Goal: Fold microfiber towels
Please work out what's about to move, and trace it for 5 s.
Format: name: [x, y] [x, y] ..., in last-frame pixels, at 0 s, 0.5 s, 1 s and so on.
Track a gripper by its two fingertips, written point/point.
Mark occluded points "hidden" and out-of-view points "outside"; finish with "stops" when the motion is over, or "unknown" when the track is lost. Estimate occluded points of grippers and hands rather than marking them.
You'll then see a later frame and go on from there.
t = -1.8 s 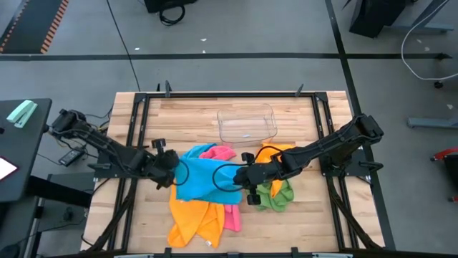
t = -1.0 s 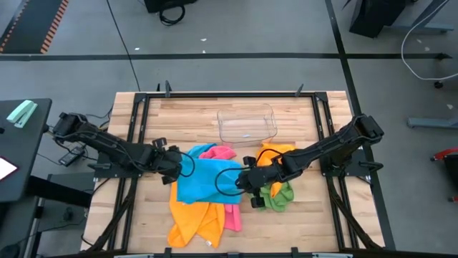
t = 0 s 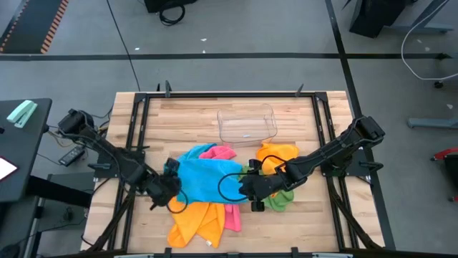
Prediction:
robot's left gripper: [181, 179]/[179, 185] [183, 187]/[179, 192] [184, 186]/[180, 190] [183, 190]/[181, 191] [180, 191]/[180, 191] [176, 193]/[176, 193] [171, 191]/[171, 192] [173, 187]/[172, 189] [176, 184]/[172, 190] [180, 180]/[175, 189] [173, 179]/[167, 191]
robot's right gripper: [239, 192]/[239, 182] [239, 191]/[239, 181] [239, 191]/[239, 181] [239, 191]/[239, 181] [239, 191]/[239, 181] [239, 191]/[239, 181] [239, 191]/[239, 181] [239, 191]/[239, 181] [240, 184]/[241, 174] [241, 168]/[242, 159] [240, 167]/[240, 158]

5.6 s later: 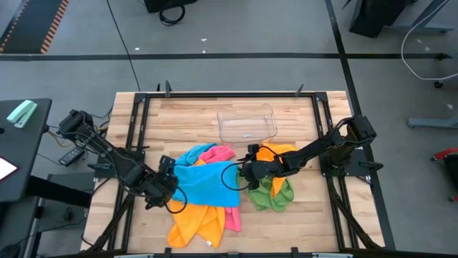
robot's left gripper: [174, 174]/[170, 186] [174, 176]/[170, 185] [172, 179]/[169, 188] [173, 178]/[170, 187] [177, 168]/[176, 178] [187, 186]/[183, 195] [182, 190]/[176, 198] [181, 188]/[174, 191] [176, 187]/[175, 187] [174, 182]/[173, 182] [178, 180]/[172, 184]
robot's right gripper: [237, 168]/[237, 160] [236, 166]/[236, 164] [237, 159]/[237, 159] [242, 157]/[242, 157] [245, 162]/[246, 156] [231, 180]/[231, 173] [229, 183]/[229, 176] [228, 178]/[229, 172] stops

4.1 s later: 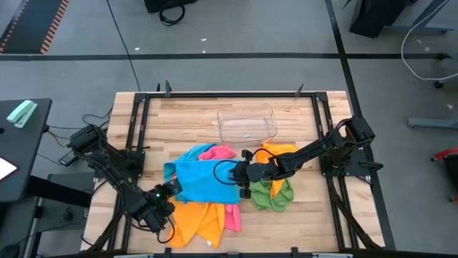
robot's left gripper: [174, 185]/[174, 185] [174, 182]/[174, 182] [178, 182]/[172, 188] [179, 192]/[173, 194] [181, 196]/[178, 197] [174, 200]/[174, 200] [175, 192]/[174, 193] [177, 188]/[170, 195] [176, 186]/[172, 193] [178, 185]/[174, 191] [185, 183]/[181, 190]
robot's right gripper: [228, 178]/[229, 172] [228, 178]/[229, 172] [229, 178]/[230, 172] [229, 177]/[230, 170] [229, 177]/[229, 170] [228, 177]/[229, 170] [231, 175]/[232, 169] [235, 163]/[237, 156] [242, 162]/[243, 154] [238, 165]/[239, 158] [238, 162]/[238, 162]

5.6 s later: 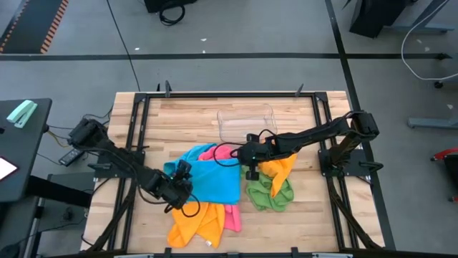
robot's left gripper: [191, 176]/[188, 183] [185, 178]/[182, 184] [191, 187]/[189, 194] [199, 194]/[196, 203] [206, 195]/[204, 206] [214, 196]/[213, 206] [214, 193]/[213, 201] [214, 199]/[214, 201] [212, 195]/[212, 195] stops
robot's right gripper: [241, 160]/[241, 160] [243, 181]/[243, 174] [242, 187]/[241, 178] [239, 187]/[240, 178] [238, 183]/[240, 174] [236, 183]/[238, 174] [236, 186]/[237, 177] [236, 189]/[237, 180] [230, 195]/[231, 186] [222, 205]/[222, 196] [219, 200]/[220, 189]

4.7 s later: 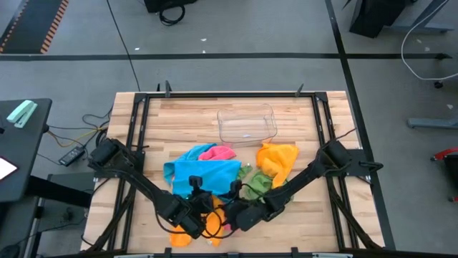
blue microfiber towel: [206, 179] [206, 179] [206, 179] [207, 180] [208, 179] [209, 178] [210, 178] [209, 186] [211, 198] [213, 202] [212, 204]
robot's left gripper: [211, 192]/[211, 192] [211, 193]/[211, 193] [211, 192]/[211, 193] [209, 194]/[209, 197] [200, 190]/[202, 201] [190, 187]/[191, 194] [187, 190]/[188, 192] [180, 196]/[180, 197] [178, 215]/[177, 216] [177, 193]/[177, 194] [175, 189]/[175, 190]
robot's right gripper: [219, 204]/[219, 195] [220, 197]/[222, 187] [224, 195]/[225, 189] [226, 195]/[226, 195] [228, 190]/[228, 190] [230, 189]/[230, 188] [231, 188]/[231, 188] [235, 196]/[235, 195] [241, 216]/[241, 216] [240, 194]/[240, 194] [241, 193]/[241, 193]

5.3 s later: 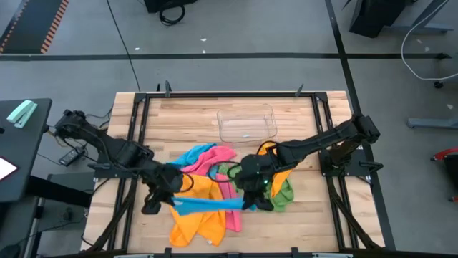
blue microfiber towel: [212, 205] [212, 209] [214, 186] [211, 183] [210, 183] [210, 183] [210, 182] [210, 180] stops
robot's left gripper: [172, 207]/[171, 208] [171, 207]/[171, 207] [175, 179]/[175, 180] [175, 171]/[175, 171] [175, 165]/[176, 169] [188, 170]/[187, 178] [195, 179]/[194, 187] [194, 182]/[193, 188] [195, 186]/[194, 192] stops
robot's right gripper: [244, 212]/[244, 211] [242, 204]/[242, 203] [237, 174]/[237, 173] [240, 161]/[240, 152] [231, 178]/[230, 168] [229, 173]/[229, 163] [223, 179]/[222, 169] [229, 155]/[230, 146] [230, 162]/[230, 152] [237, 164]/[238, 154] [237, 164]/[238, 155]

